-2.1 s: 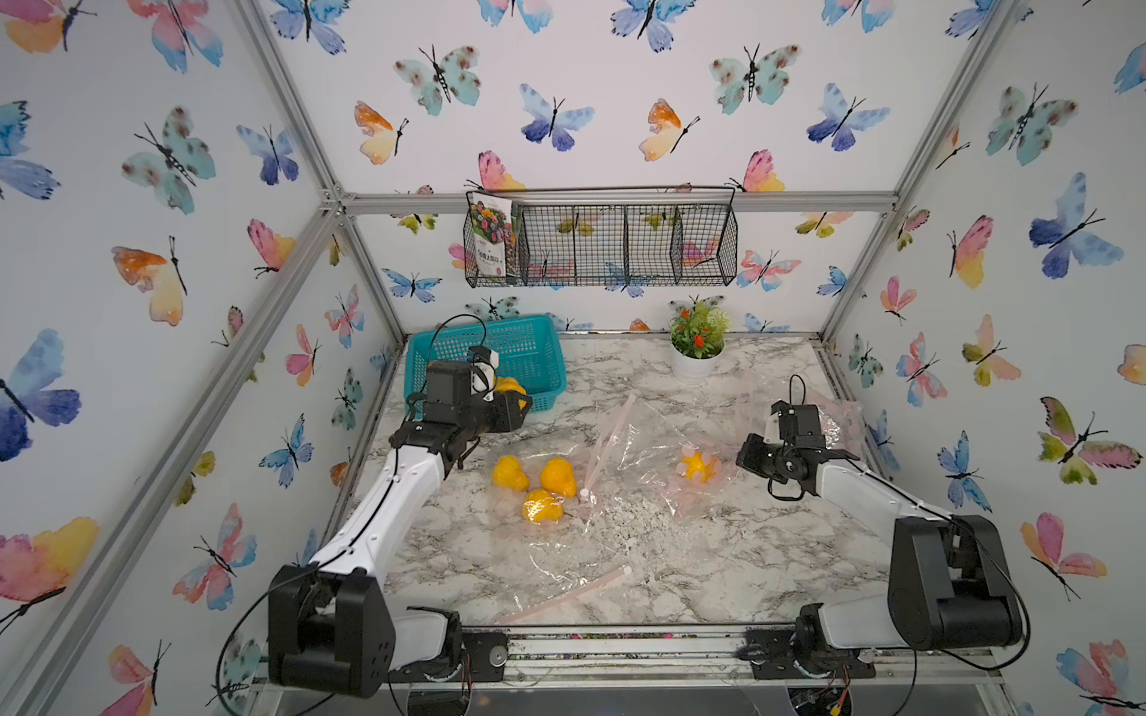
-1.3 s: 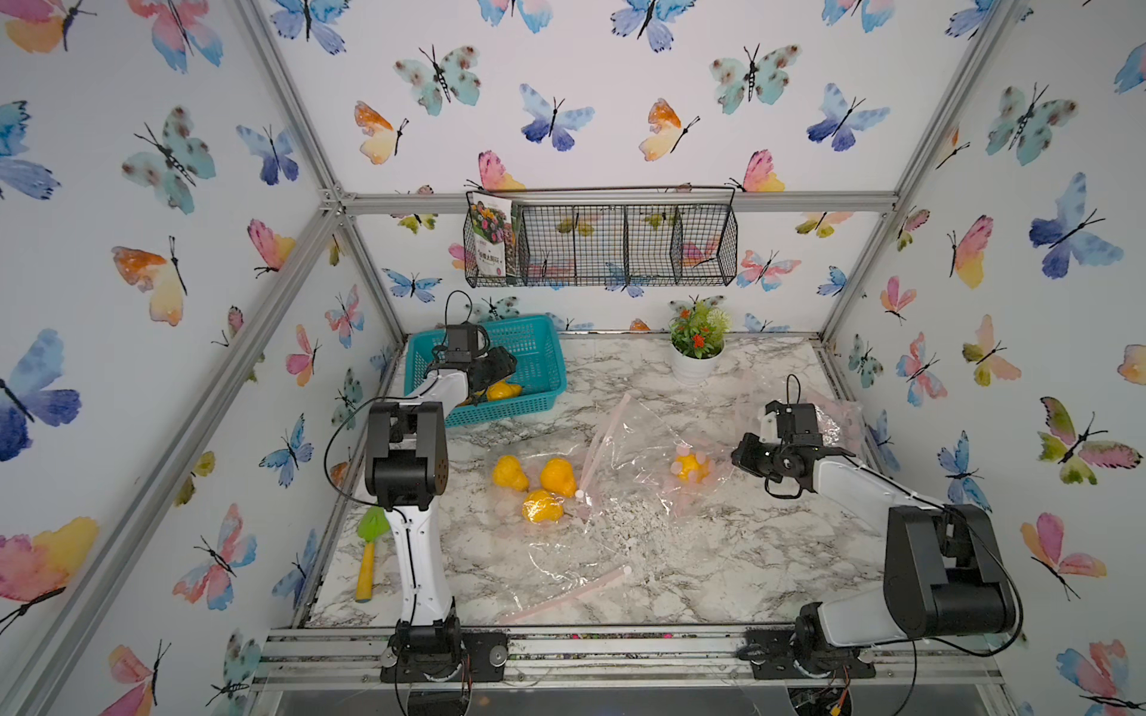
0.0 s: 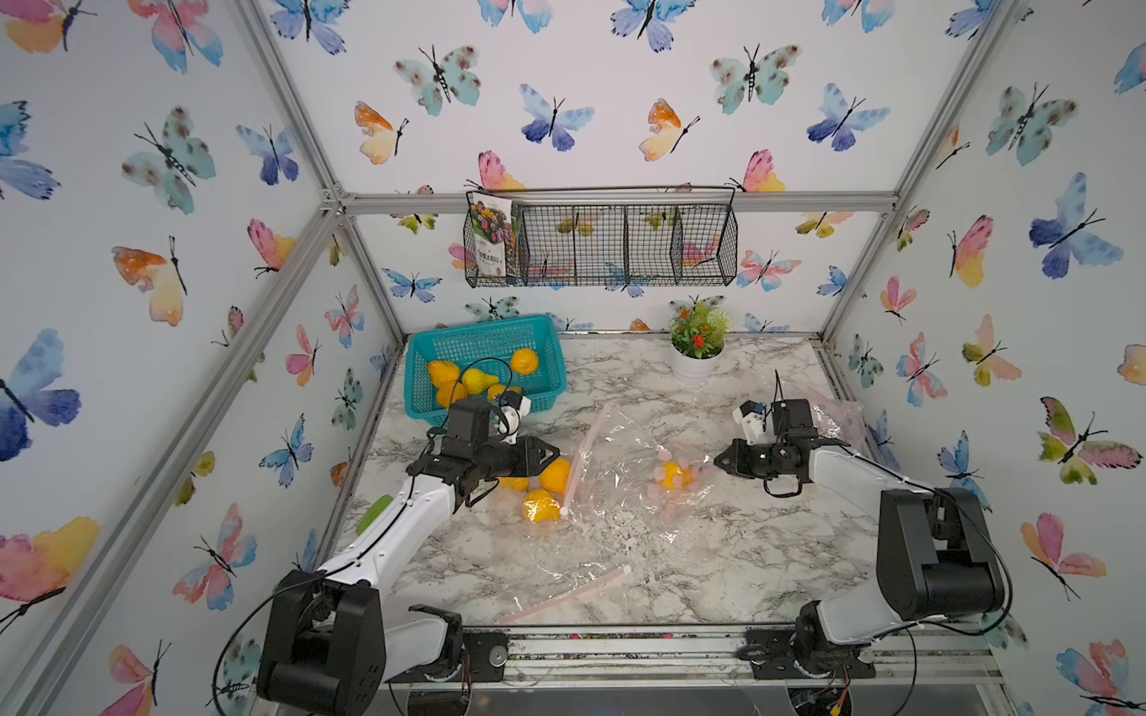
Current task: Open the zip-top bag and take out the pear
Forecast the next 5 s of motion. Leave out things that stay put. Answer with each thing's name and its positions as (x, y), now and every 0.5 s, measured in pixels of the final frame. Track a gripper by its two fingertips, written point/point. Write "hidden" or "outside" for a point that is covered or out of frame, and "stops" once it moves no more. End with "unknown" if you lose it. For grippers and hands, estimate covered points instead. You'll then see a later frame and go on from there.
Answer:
clear zip-top bag with pink dots: (636, 471) (632, 474) (641, 481) (652, 489) (654, 496) (656, 497) (655, 496) (655, 494) stops
left gripper: (559, 455)/(553, 446) (584, 458)/(578, 449) (634, 476)/(629, 468) (645, 492)/(641, 481) (629, 499)/(626, 486) (641, 495)/(637, 482) (642, 492)/(638, 478) (645, 492)/(641, 477) (654, 491)/(650, 475) (663, 491)/(659, 473) (667, 488)/(665, 468)
right gripper: (713, 460)/(714, 464) (709, 462)/(711, 465) (705, 459)/(707, 463) (700, 459)/(702, 463) (689, 478)/(693, 484) (676, 495)/(679, 501) (676, 494)/(678, 499) (676, 492)/(678, 498) stops

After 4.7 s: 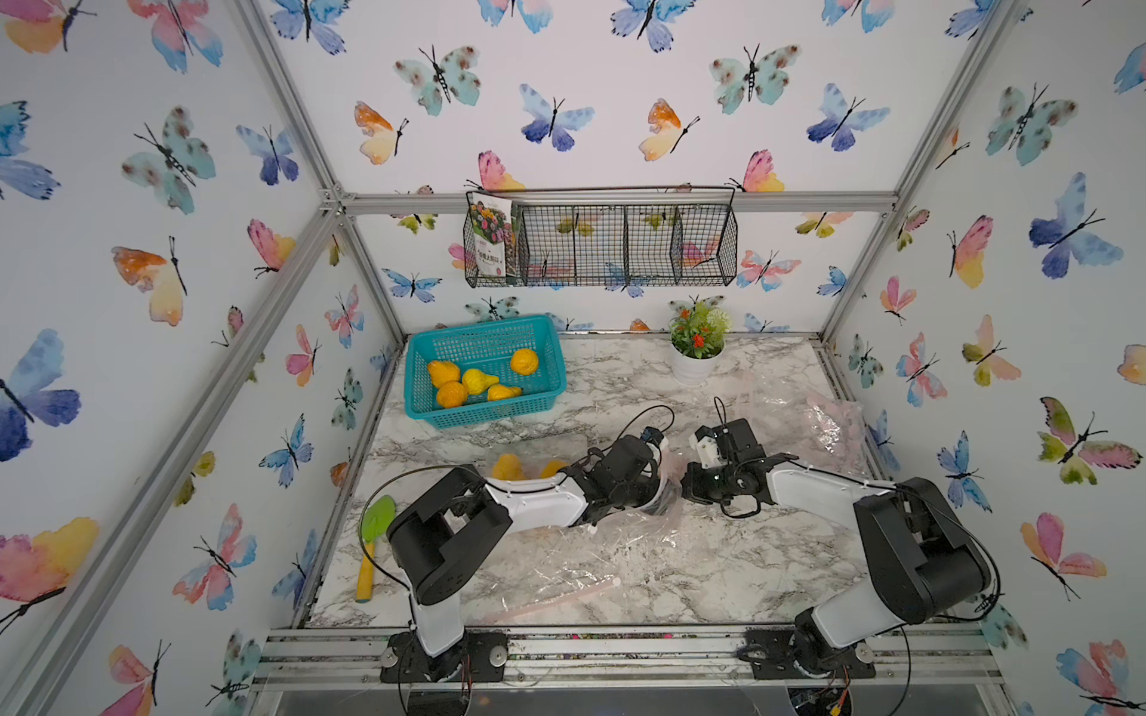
yellow pear: hidden hidden hidden hidden hidden (643, 489) (644, 486) (648, 479) (650, 473) (621, 476) (600, 465)
clear zip-top bag with pink dots: (661, 487) (657, 486) (654, 484) (652, 483) (649, 486) (634, 497) (630, 497) (637, 490) (646, 483) (668, 483) (673, 480)
left gripper: (666, 490)/(663, 473) (668, 486)/(667, 466) (669, 481)/(671, 459) (671, 482)/(675, 458) (658, 489)/(663, 467) (644, 498)/(649, 476) (641, 497)/(646, 475) (645, 490)/(649, 468) (646, 485)/(650, 462) (620, 487)/(621, 464) (603, 478)/(605, 455)
right gripper: (680, 485)/(682, 492) (679, 486)/(681, 493) (678, 486)/(679, 494) (677, 487)/(679, 494) (678, 463)/(682, 472) (663, 473)/(668, 479) (662, 478)/(666, 483) (677, 470)/(680, 475) (695, 462)/(697, 467) (727, 462)/(729, 467) (732, 464)/(734, 469)

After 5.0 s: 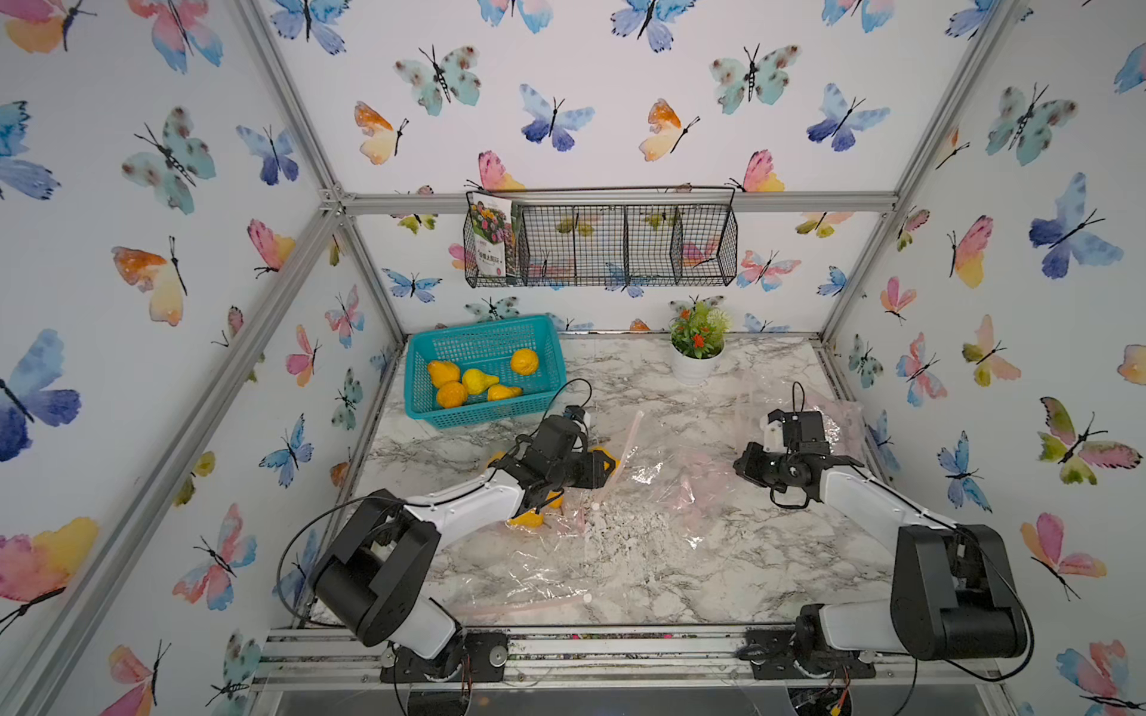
yellow pear: (600, 465) (518, 394) hidden (507, 376) stops
clear zip-top bag with pink dots: (673, 480) (666, 474) (676, 441) (678, 404) (666, 394) stops
clear zip-top bag with pink zipper: (528, 535) (528, 535) (528, 535) (528, 535) (528, 535) (528, 535) (528, 535) (528, 535) (553, 499) (576, 489) (579, 487)
yellow pear: (501, 467) (501, 471) (501, 471) (501, 471) (501, 471) (501, 471) (501, 471) (501, 471) (521, 447) (558, 430) (557, 431)
yellow pear: (546, 485) (546, 485) (546, 485) (546, 485) (546, 485) (546, 485) (546, 485) (546, 485) (566, 462) (600, 444) (607, 440)
yellow pear: (523, 512) (523, 512) (523, 512) (523, 512) (523, 512) (523, 512) (523, 512) (523, 512) (548, 485) (578, 463) (584, 458)
left gripper: (603, 478)/(605, 455) (530, 405)/(519, 387) (517, 379)/(506, 364) (512, 364)/(500, 346) (522, 359)/(509, 339) (520, 430)/(511, 407) (519, 465)/(506, 444) (519, 469)/(505, 449) (548, 469)/(541, 447) (570, 490)/(566, 468) (574, 495)/(570, 474)
right gripper: (732, 464)/(734, 469) (732, 456)/(734, 462) (737, 408)/(739, 413) (736, 373)/(738, 379) (718, 379)/(728, 394) (721, 379)/(731, 401) (616, 436)/(632, 451) (572, 456)/(579, 462) (595, 424)/(598, 428) (627, 447)/(638, 459) (629, 511)/(645, 522)

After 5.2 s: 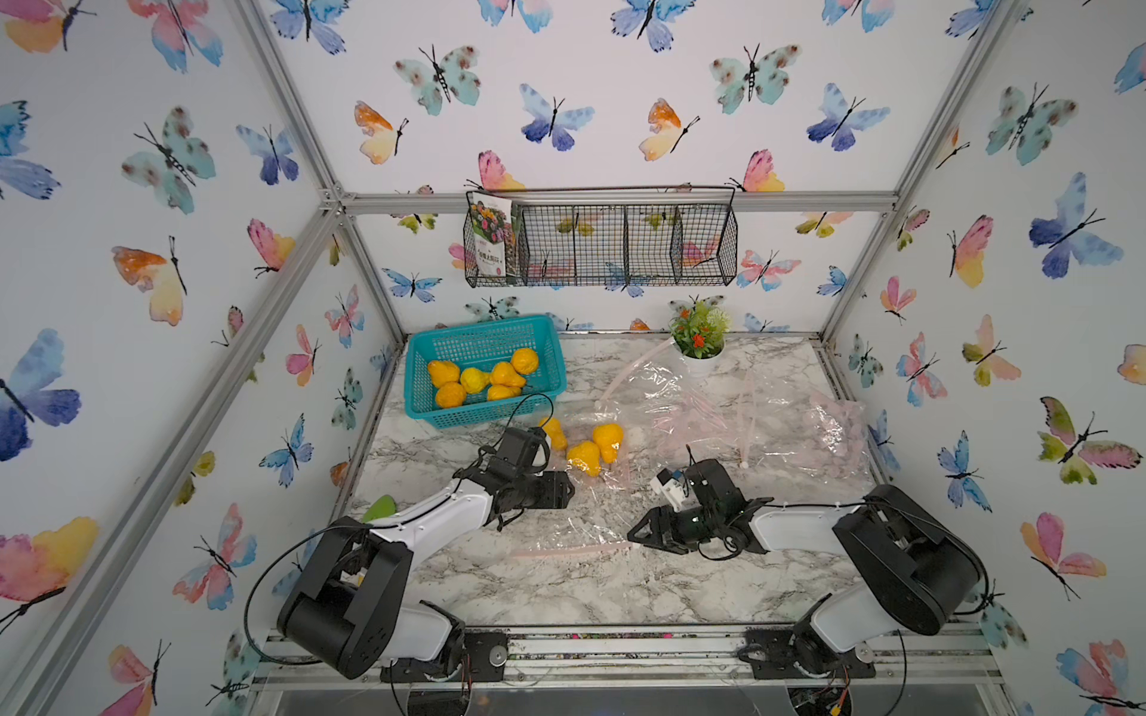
clear zip-top bag with pink zipper: (578, 487) (573, 489) (575, 478) (578, 466) (581, 457) (585, 462) (587, 465) stops
yellow pear: (607, 440) (603, 442) (595, 437) (585, 432) (580, 431) (607, 453) (609, 460) stops
yellow pear: (584, 458) (580, 462) hidden hidden hidden hidden hidden (596, 478) stops
left gripper: (573, 496)/(569, 474) (575, 487)/(569, 469) (586, 479)/(580, 464) (595, 473)/(590, 461) (605, 468)/(601, 459) (619, 471)/(613, 463) (615, 469)/(609, 464) (614, 467)/(609, 462) (623, 468)/(616, 457) (633, 468)/(624, 453) (637, 461)/(631, 452)
right gripper: (627, 535)/(645, 546) (621, 524)/(627, 530) (621, 496)/(626, 501) (621, 465)/(625, 471) (624, 437)/(626, 446) (645, 428)/(635, 459) (631, 441)/(629, 460) (630, 445)/(628, 453) stops

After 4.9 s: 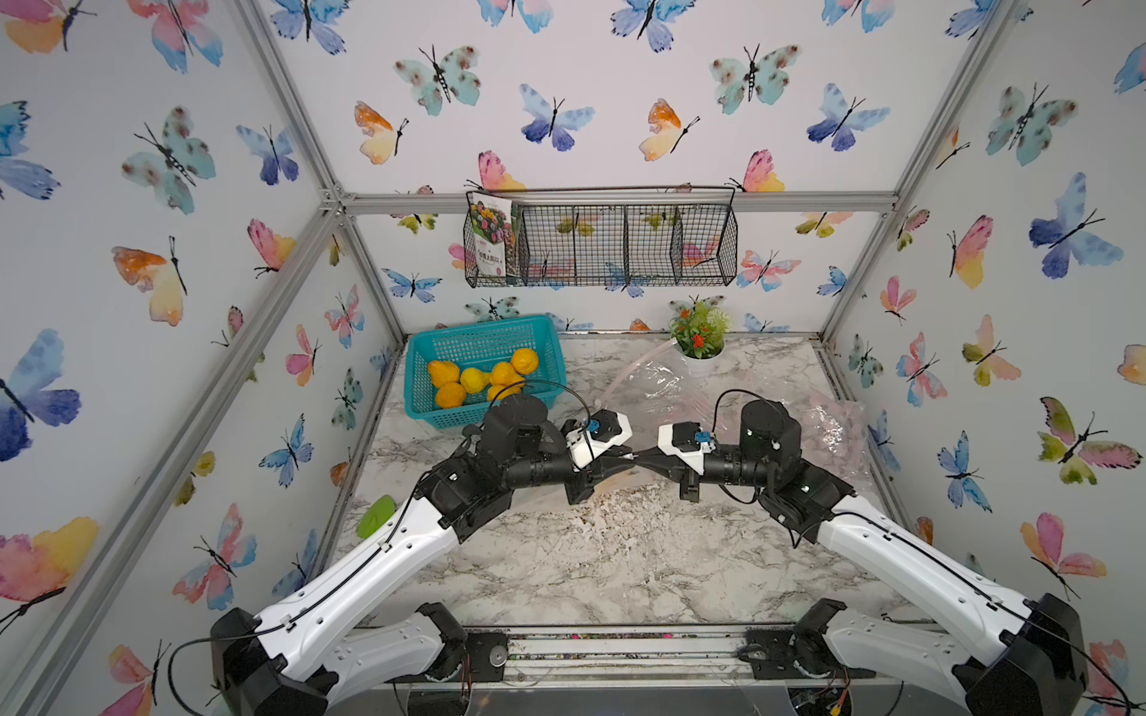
clear zip-top bag with pink zipper: (593, 467) (607, 473) (630, 467) (645, 459) (650, 464) (646, 469) (614, 444) (599, 480) (585, 495) (584, 492) (595, 482)
yellow pear: hidden hidden (637, 474) (653, 474) (655, 480) (646, 489) (582, 460) (574, 497) (572, 515) (579, 514) (589, 510)
yellow pear: (612, 465) (625, 471) (654, 474) (675, 479) (684, 487) (679, 490) (614, 476) (604, 507) (601, 517) (604, 510) (613, 493)
yellow pear: (600, 480) (607, 485) (631, 487) (648, 487) (654, 492) (650, 499) (577, 480) (568, 513) (563, 527) (568, 527) (577, 524)
left gripper: (638, 462)/(632, 451) (630, 458)/(627, 455) (607, 455)/(603, 452) (587, 452)/(583, 448) (580, 458)/(577, 453) (578, 456)/(575, 451) (552, 412)/(548, 408) (578, 454)/(571, 440) (598, 457)/(584, 431) (602, 464)/(590, 441) (611, 472)/(602, 461)
right gripper: (632, 453)/(632, 458) (648, 440)/(648, 446) (672, 425)/(671, 430) (693, 411)/(690, 416) (668, 417)/(664, 422) (657, 421)/(654, 426) (698, 394)/(695, 399) (659, 436)/(656, 441) (643, 453)/(641, 458) (645, 441)/(642, 447) (648, 425)/(646, 433)

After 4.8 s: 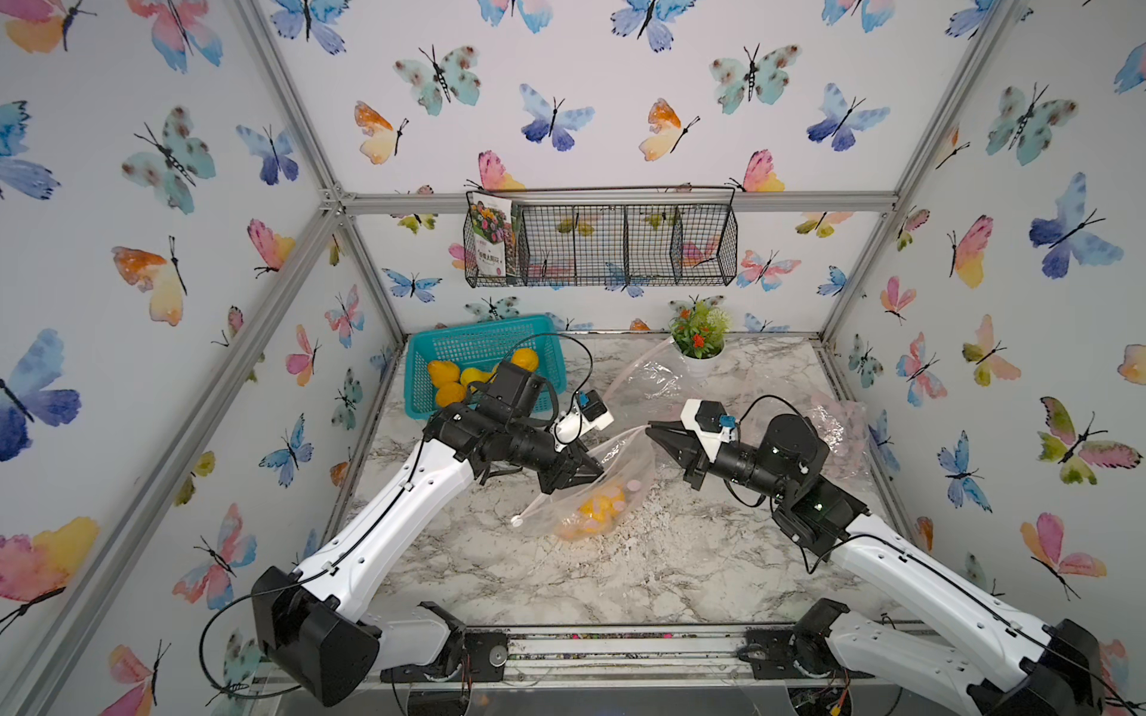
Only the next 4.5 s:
clear zip-top bag with pink zipper: (589, 485) (603, 477) (616, 470) (631, 463) (650, 460) (669, 449) (680, 447) (665, 475) (660, 486) (659, 484)
yellow pear: (589, 510) hidden hidden hidden hidden hidden (673, 446) (667, 473) stops
yellow pear: (609, 501) (620, 479) (632, 458) (641, 440) hidden hidden (690, 472) (688, 498) (684, 509) (680, 510)
yellow pear: (577, 524) hidden hidden hidden hidden (648, 474) (670, 482) (657, 493) (650, 500) (647, 499)
left gripper: (603, 473)/(595, 462) (621, 470)/(613, 459) (639, 467)/(632, 455) (659, 466)/(653, 453) (675, 460)/(671, 448) (671, 439)/(667, 430) (645, 433)/(641, 424) (596, 456)/(593, 447) (587, 449)/(583, 441) (609, 463)/(602, 454)
right gripper: (648, 424)/(645, 431) (649, 427)/(649, 435) (649, 429)/(654, 439) (655, 433)/(662, 444) (679, 454)/(685, 467) (706, 443)/(711, 463) (706, 401)/(706, 427) (649, 432)/(651, 443) (620, 441)/(622, 446) (614, 435)/(616, 441)

